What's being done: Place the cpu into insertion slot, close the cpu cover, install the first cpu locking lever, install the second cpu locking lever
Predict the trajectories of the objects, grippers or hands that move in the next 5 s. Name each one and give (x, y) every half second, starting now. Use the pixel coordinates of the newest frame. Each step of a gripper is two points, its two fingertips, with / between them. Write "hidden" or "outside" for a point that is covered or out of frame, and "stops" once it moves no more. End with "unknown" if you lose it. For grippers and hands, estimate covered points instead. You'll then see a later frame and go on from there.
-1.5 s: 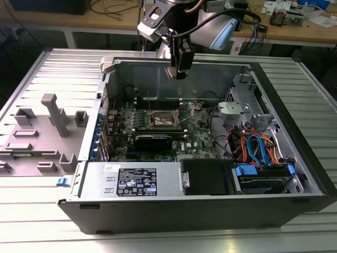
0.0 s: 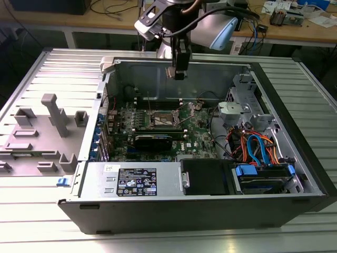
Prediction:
silver CPU chip: (172, 73) (172, 74) (172, 75) (172, 77) (172, 77) (172, 77) (172, 77) (172, 77) (172, 77) (171, 78) (168, 79)
gripper: (178, 78)/(176, 68) (178, 79)/(176, 69) (178, 81)/(176, 70) (178, 82)/(176, 71) (178, 82)/(176, 72) (178, 83)/(176, 73) (177, 84)/(176, 73) (177, 84)/(176, 73) (177, 84)/(176, 73) (177, 84)/(176, 73) (174, 85)/(172, 75)

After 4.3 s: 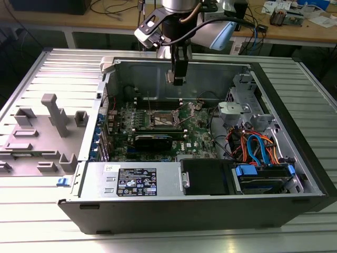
silver CPU chip: (172, 77) (169, 79) (168, 80) (168, 82) (168, 82) (168, 83) (168, 84) (168, 86) stops
gripper: (177, 84)/(176, 73) (175, 85)/(174, 74) (173, 86)/(172, 75) (173, 88)/(172, 77) (173, 88)/(172, 78) (173, 89)/(172, 78) (173, 90)/(172, 79) (173, 91)/(171, 81) stops

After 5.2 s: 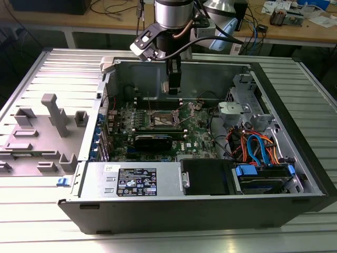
silver CPU chip: (168, 87) (168, 89) (168, 90) (168, 92) (168, 93) (166, 97) (166, 100) stops
gripper: (172, 93)/(171, 83) (172, 95)/(171, 84) (172, 96)/(171, 85) (172, 97)/(171, 87) (172, 99)/(171, 89) (170, 103)/(169, 92) (169, 107)/(168, 96) stops

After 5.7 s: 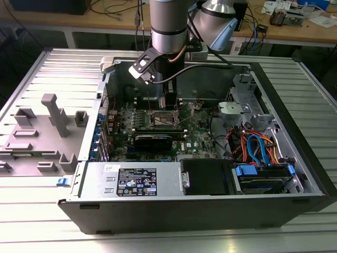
silver CPU chip: (166, 103) (166, 103) (166, 104) (165, 106) (165, 106) (165, 107) stops
gripper: (169, 109)/(168, 98) (169, 109)/(168, 98) (169, 109)/(168, 99) (169, 112)/(168, 101) (169, 113)/(168, 102) (168, 113)/(167, 103) (168, 115)/(167, 104) stops

